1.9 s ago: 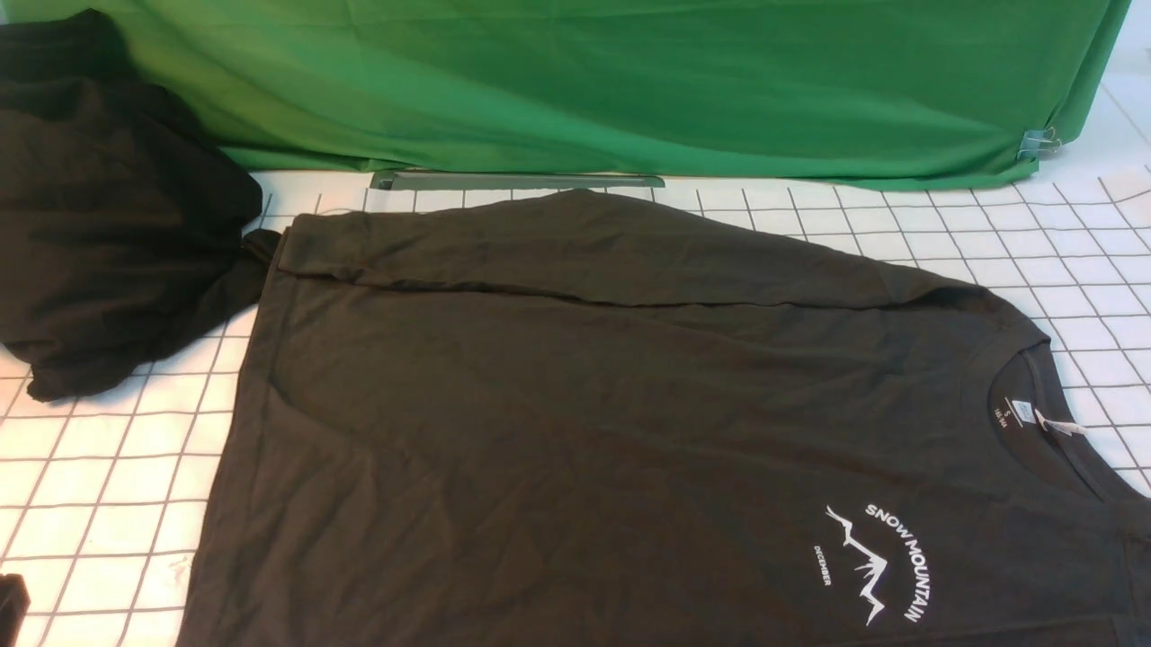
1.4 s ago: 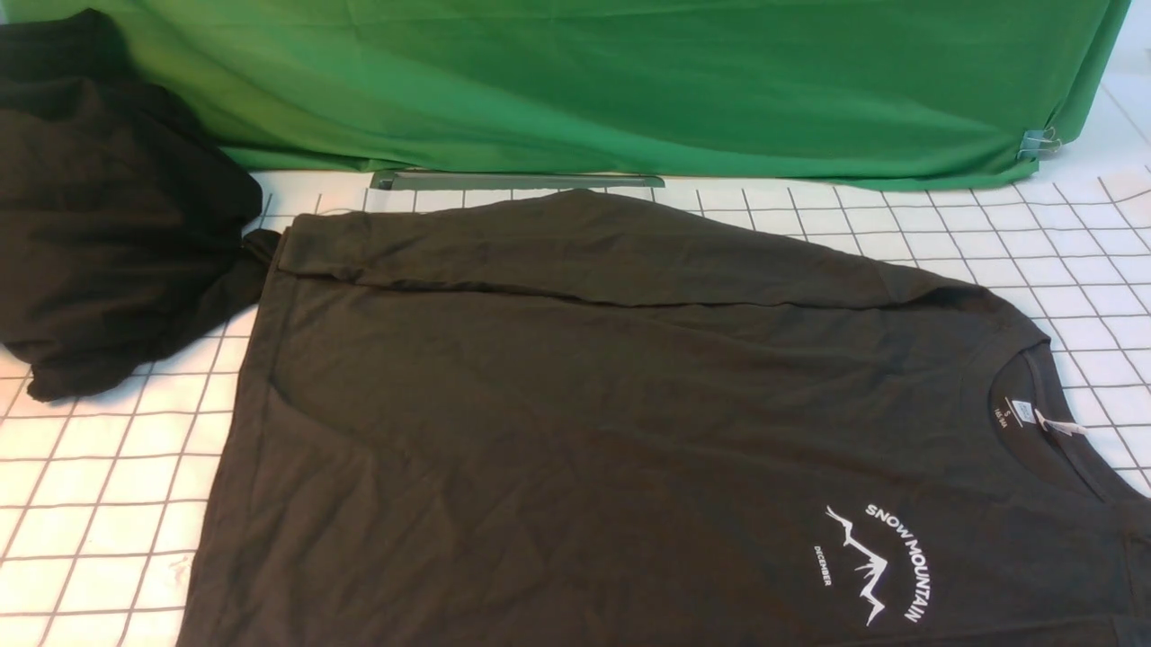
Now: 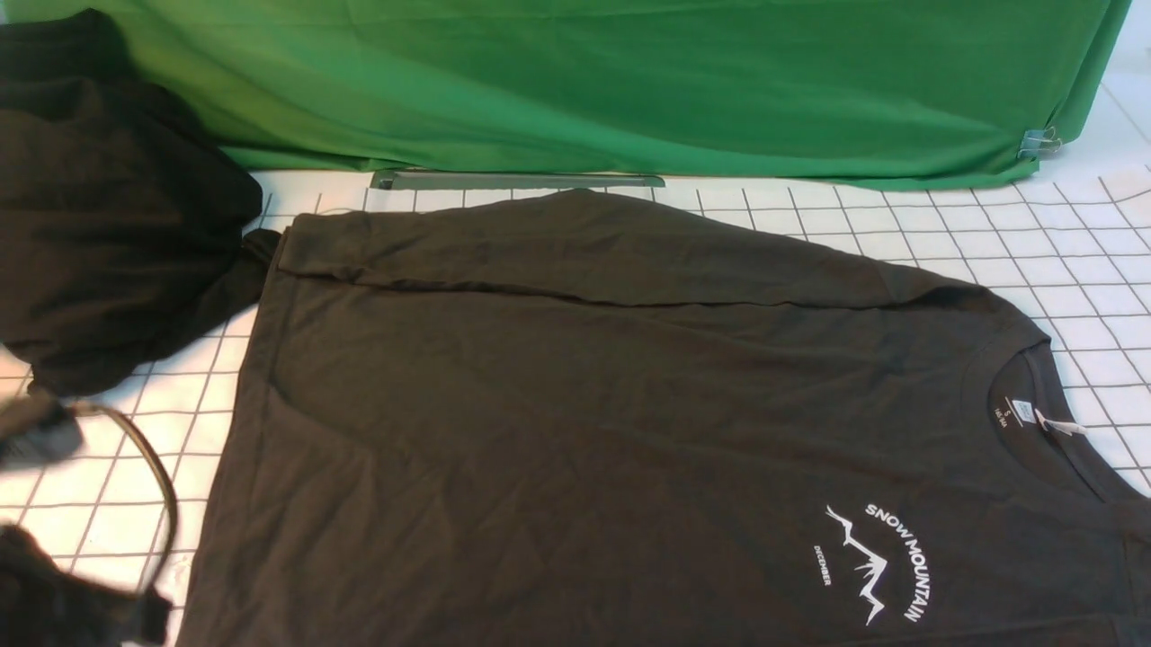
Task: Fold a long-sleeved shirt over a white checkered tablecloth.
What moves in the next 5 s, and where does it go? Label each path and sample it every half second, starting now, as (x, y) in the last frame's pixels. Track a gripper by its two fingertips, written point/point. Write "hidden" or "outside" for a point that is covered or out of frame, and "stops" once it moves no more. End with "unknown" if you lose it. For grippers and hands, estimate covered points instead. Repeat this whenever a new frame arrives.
robot's right gripper: outside (994, 578)/(996, 577) (916, 544)/(918, 543) (914, 544)/(919, 542) (913, 541)/(918, 538) (912, 541)/(919, 537) (911, 539)/(919, 535) (910, 538)/(919, 533) (910, 536)/(919, 531) (908, 528)/(918, 523) (906, 522)/(917, 517)

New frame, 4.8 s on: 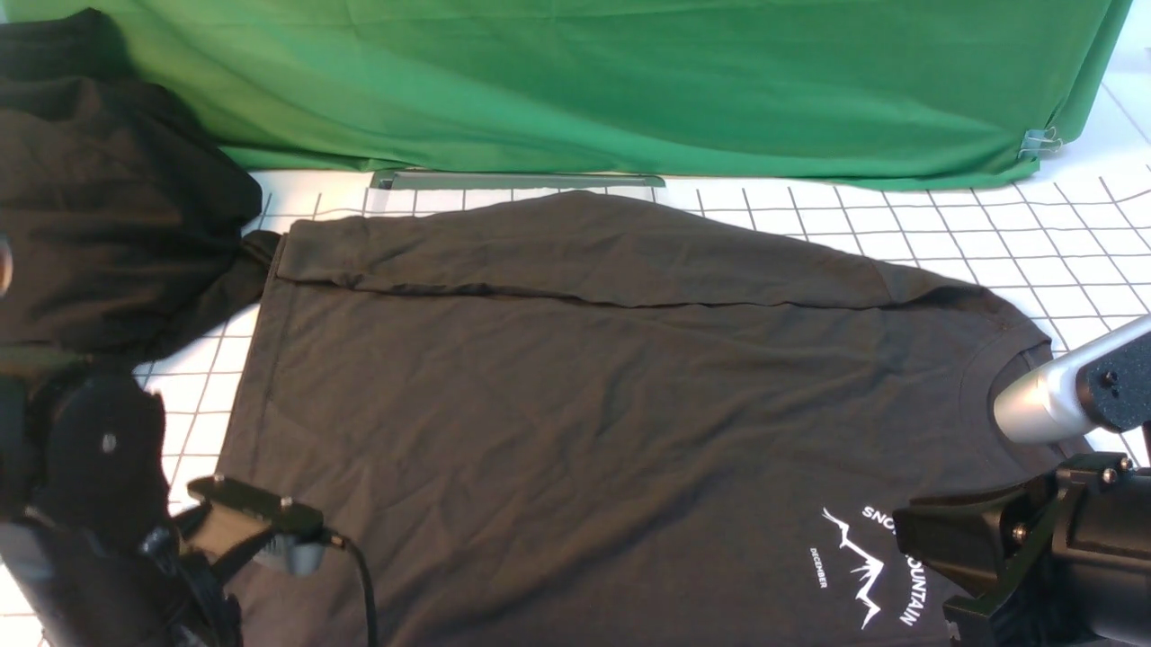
robot's left gripper: outside outside outside outside outside outside (310, 516)/(312, 517) (305, 284)/(307, 285) (307, 319)/(310, 320) (306, 320)/(309, 320) (301, 346)/(303, 346)
robot's right gripper: (907, 526)/(917, 521) (906, 519)/(916, 514) (906, 519)/(916, 514) (906, 521)/(916, 516) (906, 521)/(916, 516) (906, 521)/(916, 516) (906, 521)/(916, 516) (942, 632)/(952, 625) outside outside outside

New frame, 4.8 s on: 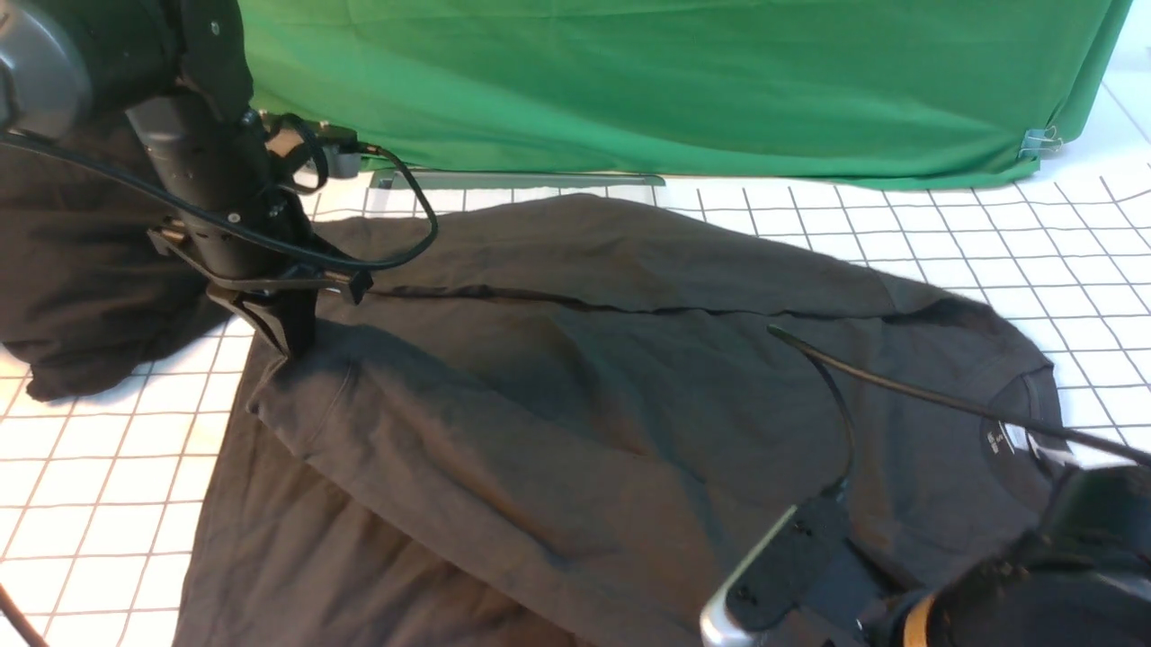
robot's left gripper: (298, 342)/(300, 343) (302, 346)/(304, 347) (244, 315)/(304, 337) (260, 257)/(311, 262) (289, 280)/(336, 284) (306, 266)/(309, 266) (294, 263)/(297, 264) (223, 265)/(227, 265) (199, 231)/(203, 231) (198, 233)/(203, 233) (241, 208)/(245, 208)
robot's right gripper: outside outside outside outside/(808, 612) outside/(818, 605) outside/(818, 606) (1022, 422)/(1027, 420) (985, 354)/(1036, 344) (877, 357)/(929, 353) (860, 329)/(895, 332) (933, 268)/(938, 268)

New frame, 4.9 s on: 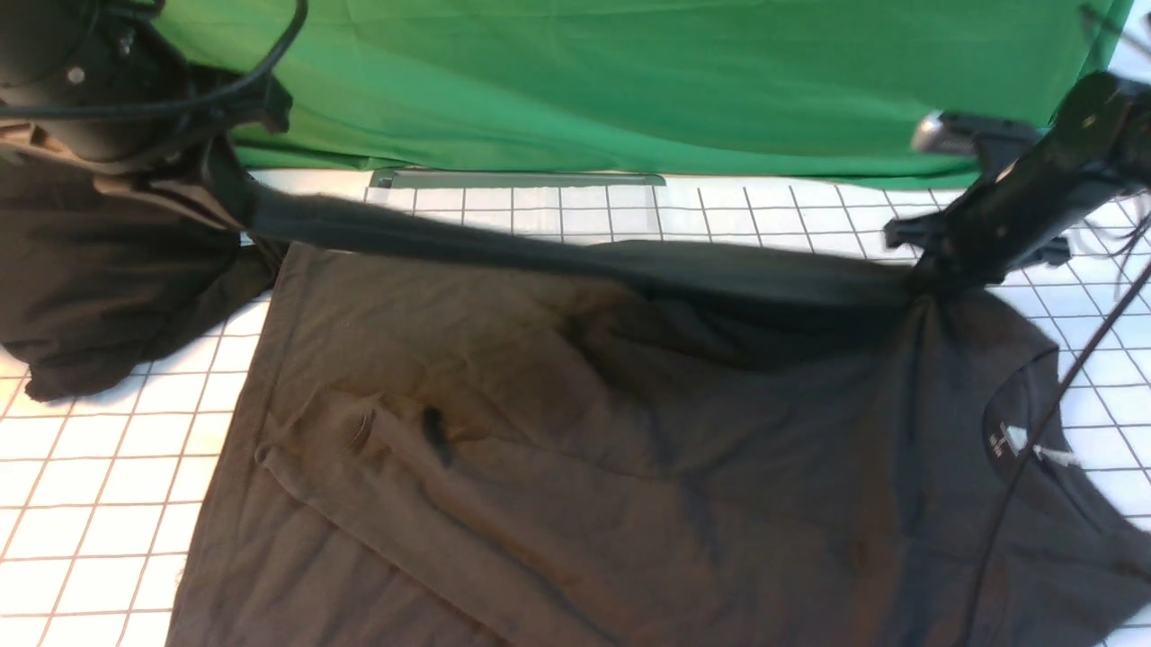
robot's left gripper: (230, 207)/(234, 207) (247, 347)/(251, 346) (248, 419)/(252, 419) (201, 444)/(287, 434) (220, 401)/(293, 394) (343, 447)/(351, 448) (355, 429)/(355, 430) stops
robot's right gripper: (919, 286)/(923, 287) (947, 259)/(952, 260) (958, 292)/(970, 293) (959, 308)/(982, 309) (998, 295)/(1028, 294) (949, 243)/(971, 243) (782, 288)/(822, 271) (807, 267)/(808, 266) (863, 234)/(886, 228) (843, 310)/(881, 284) (861, 298)/(863, 296)

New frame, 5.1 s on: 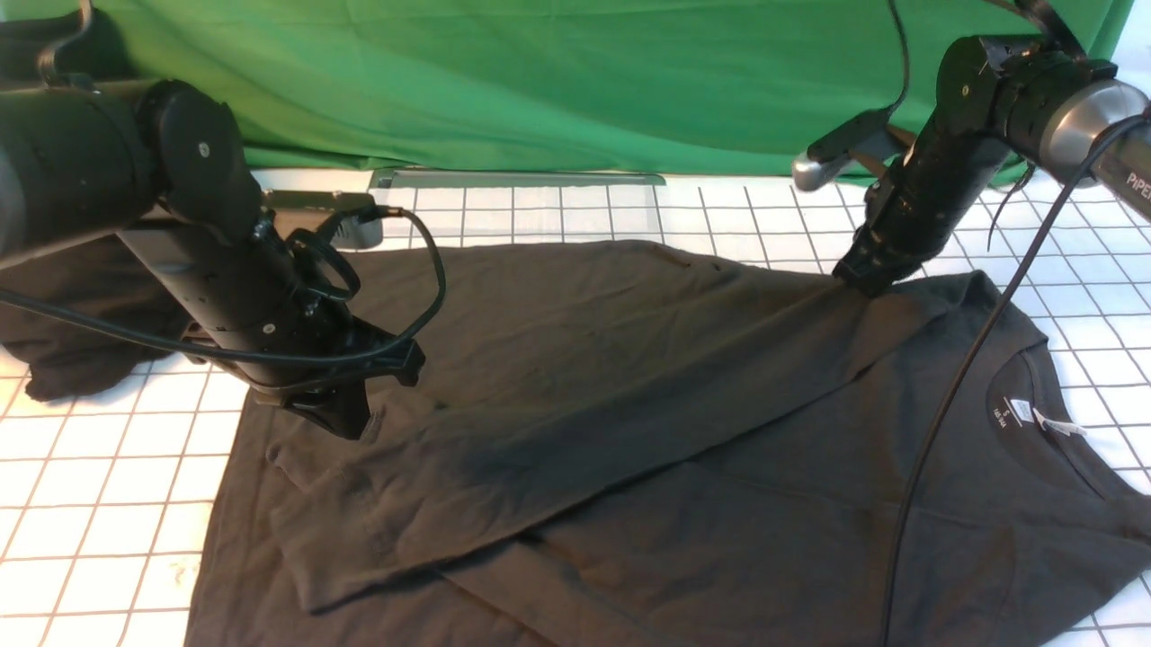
dark long-sleeved shirt: (638, 458) (640, 457) (640, 457) (640, 457) (640, 457) (640, 457) (642, 459) (653, 473) (660, 469) (654, 414) (650, 385)
robot's left gripper: (357, 422)/(357, 422) (354, 425)/(354, 426) (229, 552)/(230, 552) outside outside outside outside outside (169, 489)/(174, 489) (255, 265)/(258, 265) (283, 261)/(291, 260)
robot's right gripper: (866, 286)/(868, 284) (865, 260)/(897, 243) (990, 146)/(991, 146) (1009, 331)/(1010, 330) (933, 396)/(935, 395) outside outside outside (945, 561)/(947, 557) (812, 271)/(814, 268) (725, 284)/(744, 261)

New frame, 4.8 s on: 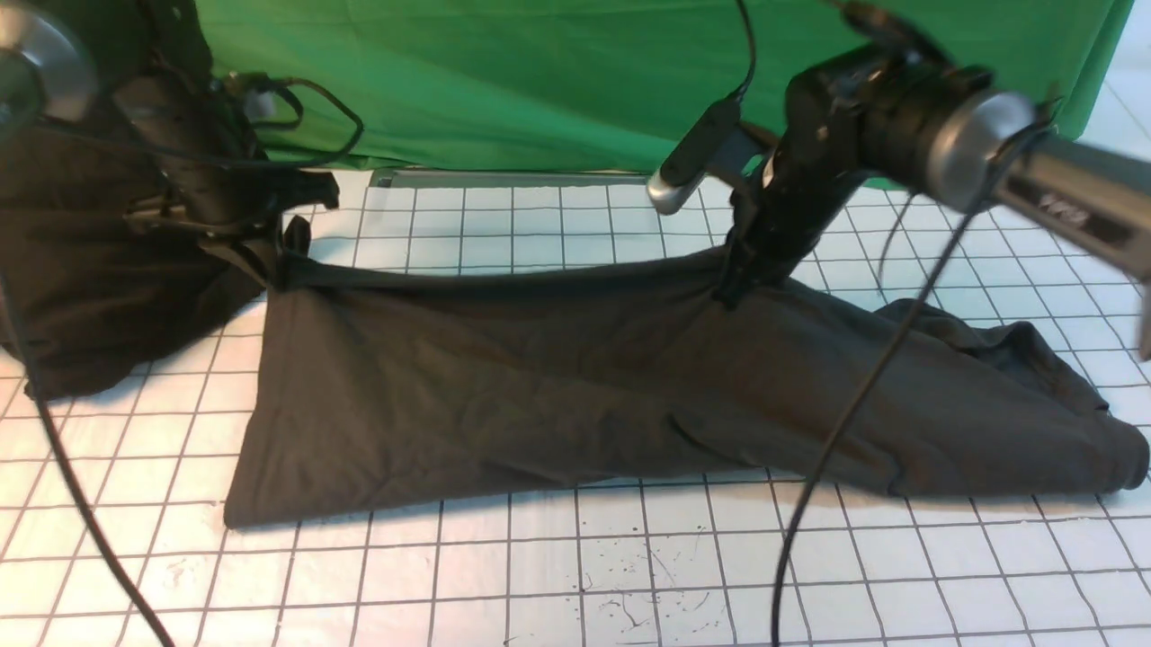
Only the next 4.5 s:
dark long-sleeved shirt: (651, 385) (647, 385) (647, 385) (647, 385) (647, 385) (647, 385) (660, 384) (678, 380) stops
robot's left gripper: (275, 273)/(278, 273) (230, 212)/(279, 210) (361, 224)/(362, 224) (389, 423)/(389, 423) (386, 428)/(387, 428) (376, 430)/(377, 430) (369, 439)/(369, 439) (368, 439)/(368, 439) (364, 439)/(365, 439) (394, 451)/(395, 451)
robot's right gripper: (745, 271)/(750, 266) (737, 244)/(774, 211) (1007, 276)/(1007, 276) (987, 351)/(1001, 348) (1004, 330)/(1008, 329) (959, 383)/(993, 374) (1009, 319)/(1010, 319) (1025, 291)/(1027, 291) (1003, 283)/(1033, 278) (1121, 375)/(1145, 375)

